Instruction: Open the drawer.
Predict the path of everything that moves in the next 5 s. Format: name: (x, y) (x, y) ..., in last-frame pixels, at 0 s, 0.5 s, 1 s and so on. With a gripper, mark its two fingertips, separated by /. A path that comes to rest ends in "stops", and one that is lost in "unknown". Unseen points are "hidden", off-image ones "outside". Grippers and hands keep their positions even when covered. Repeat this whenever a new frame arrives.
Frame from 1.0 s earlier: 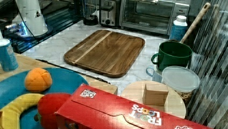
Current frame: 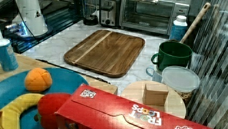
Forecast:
robot gripper: outside outside (80, 37)/(98, 30) (81, 45)/(98, 37) (83, 58)/(98, 49) (83, 69)/(97, 60) (72, 74)/(88, 66) (69, 76)/(85, 69) (69, 76)/(87, 69) (70, 76)/(88, 69) (72, 75)/(91, 68)

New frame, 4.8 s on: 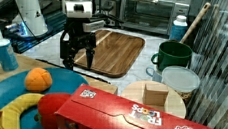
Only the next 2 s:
wooden drawer with black handle: (53, 88) (56, 86) (63, 81) (75, 70) (83, 64)
robot gripper: (71, 76)/(89, 69) (75, 74)/(94, 67) (83, 69)/(101, 63) (96, 57)/(111, 54) (104, 50)/(117, 48)

